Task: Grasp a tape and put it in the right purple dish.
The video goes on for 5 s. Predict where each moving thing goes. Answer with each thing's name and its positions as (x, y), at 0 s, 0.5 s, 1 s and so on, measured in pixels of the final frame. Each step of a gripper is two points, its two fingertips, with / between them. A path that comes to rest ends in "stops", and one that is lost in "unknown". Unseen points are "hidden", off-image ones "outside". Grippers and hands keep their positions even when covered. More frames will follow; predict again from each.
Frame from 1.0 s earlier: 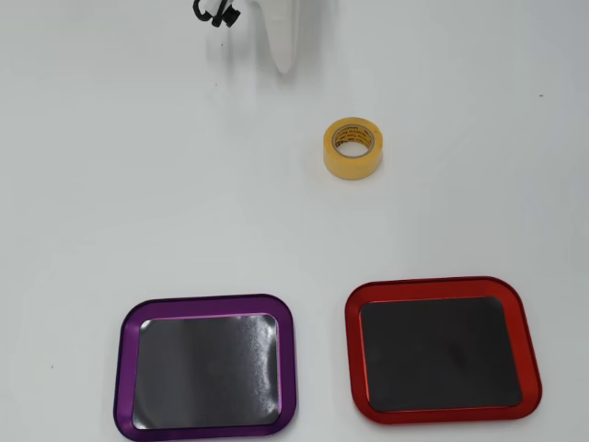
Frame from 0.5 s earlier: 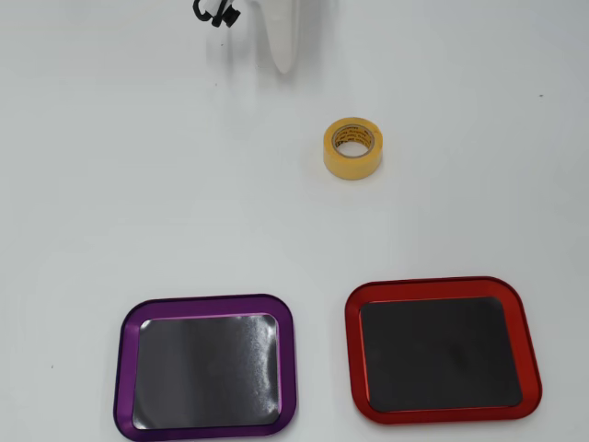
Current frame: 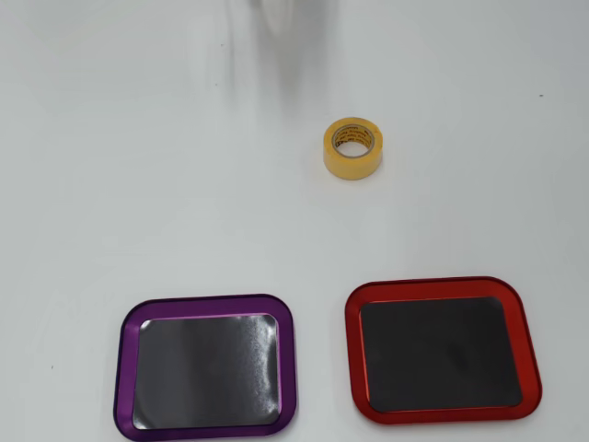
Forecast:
yellow tape roll: (352, 148) (352, 148) (352, 148) (354, 144) (355, 139) (360, 133) (367, 68) (268, 107) (223, 248) (215, 296) (221, 327)
white robot gripper: (277, 34)/(280, 31) (308, 105)/(307, 87) (348, 128)/(343, 112) (355, 132)/(351, 118) (354, 134)/(351, 123) (356, 129)/(353, 120) (364, 62)/(359, 60) (267, 99)/(259, 99) (222, 239)/(220, 239) (214, 286)/(216, 283) (195, 192)/(213, 182)

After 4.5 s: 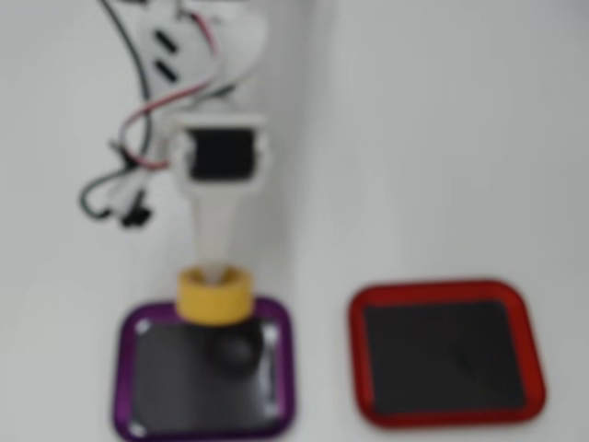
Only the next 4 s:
yellow tape roll: (215, 296) (221, 327) (227, 359) stops
white robot gripper: (214, 286)/(216, 283) (195, 192)/(213, 182) (177, 98)/(209, 82) (215, 23)/(247, 34) (234, 82)/(260, 75) (273, 73)/(277, 69) stops

